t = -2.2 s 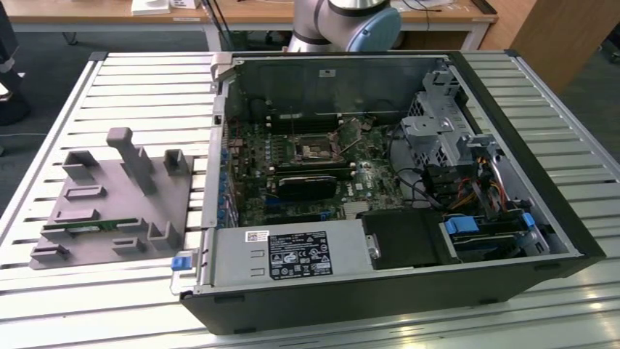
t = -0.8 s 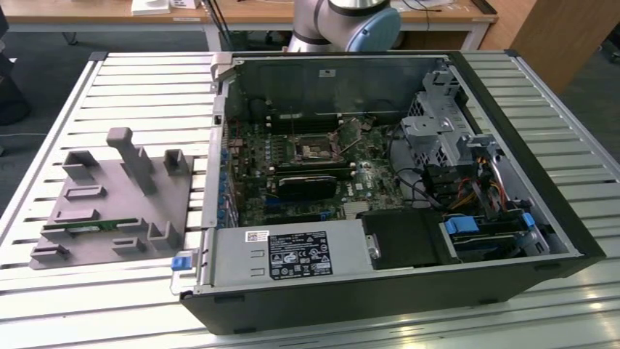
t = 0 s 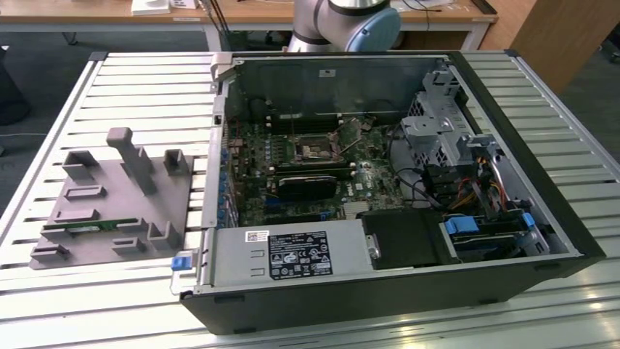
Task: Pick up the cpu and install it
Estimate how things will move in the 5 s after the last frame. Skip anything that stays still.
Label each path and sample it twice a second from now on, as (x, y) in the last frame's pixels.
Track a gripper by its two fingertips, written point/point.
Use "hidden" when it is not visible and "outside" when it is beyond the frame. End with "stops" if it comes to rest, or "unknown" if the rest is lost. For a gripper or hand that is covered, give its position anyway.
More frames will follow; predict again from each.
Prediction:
square silver cpu: hidden hidden hidden hidden hidden hidden (0, 50) (3, 49) (8, 48) (14, 47) (20, 47)
gripper: (3, 70)/outside outside outside (4, 58)/outside (11, 58)/outside (18, 58)/outside (24, 58)/outside (30, 57)/outside (37, 57)/outside (43, 57)/(2, 58) (49, 57)/(8, 58)

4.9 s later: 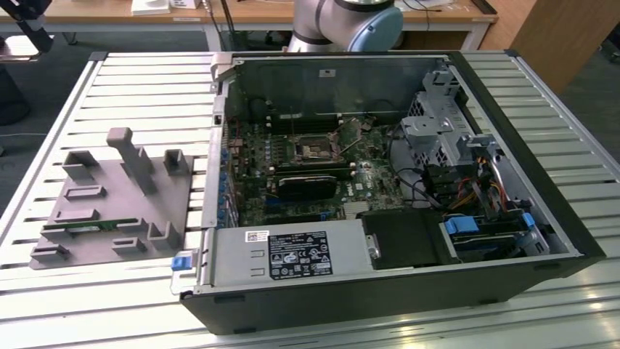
square silver cpu: (19, 47) (25, 47) (30, 47) (35, 47) (40, 47) (45, 47) (49, 47) (52, 47) (55, 47) (58, 47) (61, 47)
gripper: (48, 57)/(7, 58) (54, 57)/(13, 58) (60, 57)/(18, 58) (65, 57)/(24, 57) (69, 56)/(29, 57) (74, 56)/(33, 57) (77, 56)/(36, 57) (80, 56)/(39, 57) (83, 56)/(42, 57) (85, 56)/(45, 57) (88, 56)/(48, 57)

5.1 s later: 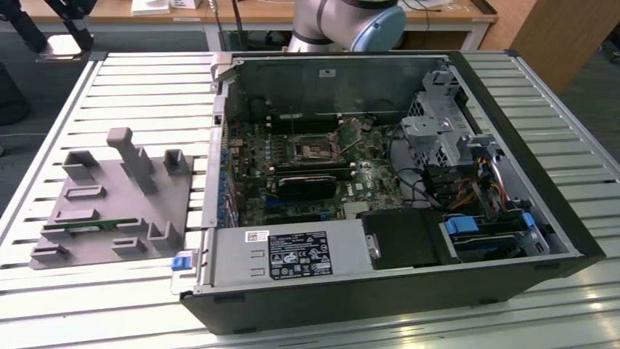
square silver cpu: (62, 47) (68, 46) (74, 46) (83, 45) (93, 45) (103, 45) (112, 45) (124, 44) (133, 44) (139, 44) (145, 44)
gripper: (89, 56)/(49, 57) (94, 56)/(54, 57) (100, 55)/(61, 56) (108, 55)/(68, 56) (117, 54)/(78, 55) (127, 54)/(88, 55) (137, 53)/(98, 54) (148, 53)/(110, 53) (158, 52)/(120, 53) (165, 52)/(128, 53) (170, 52)/(132, 53)

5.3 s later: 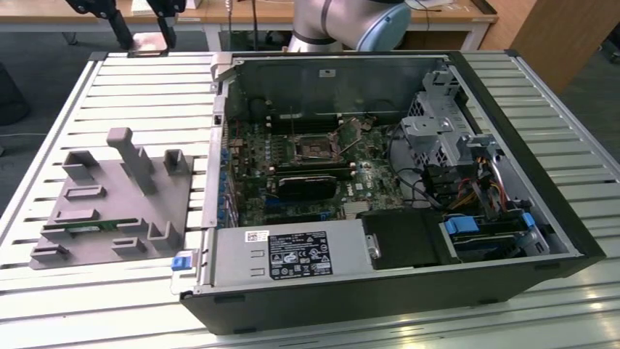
square silver cpu: (148, 44) (154, 44) (160, 44) (166, 44) (174, 43) (183, 43) (195, 43) (203, 43) (212, 43) (221, 42) (229, 42)
gripper: (172, 52)/(134, 53) (176, 52)/(139, 53) (182, 52)/(145, 53) (189, 52)/(152, 53) (195, 52)/(158, 53) (204, 51)/(167, 52) (216, 51)/(180, 52) (225, 51)/(189, 52) (232, 51)/(196, 52) (239, 51)/(204, 52) (245, 50)/(210, 51)

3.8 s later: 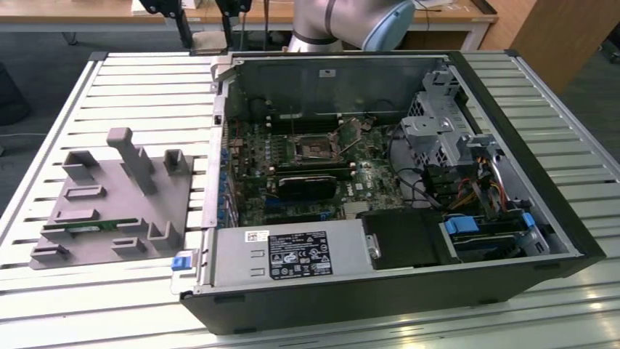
square silver cpu: (208, 43) (217, 42) (226, 42) (235, 42) (248, 42) (265, 42) (282, 42) (290, 42) (297, 42) (304, 42) (310, 42)
gripper: (229, 51)/(194, 52) (236, 51)/(201, 52) (243, 51)/(208, 51) (250, 50)/(215, 51) (267, 50)/(233, 51) (284, 49)/(250, 50) (299, 48)/(265, 49) (315, 48)/(282, 48) (324, 48)/(291, 49) stops

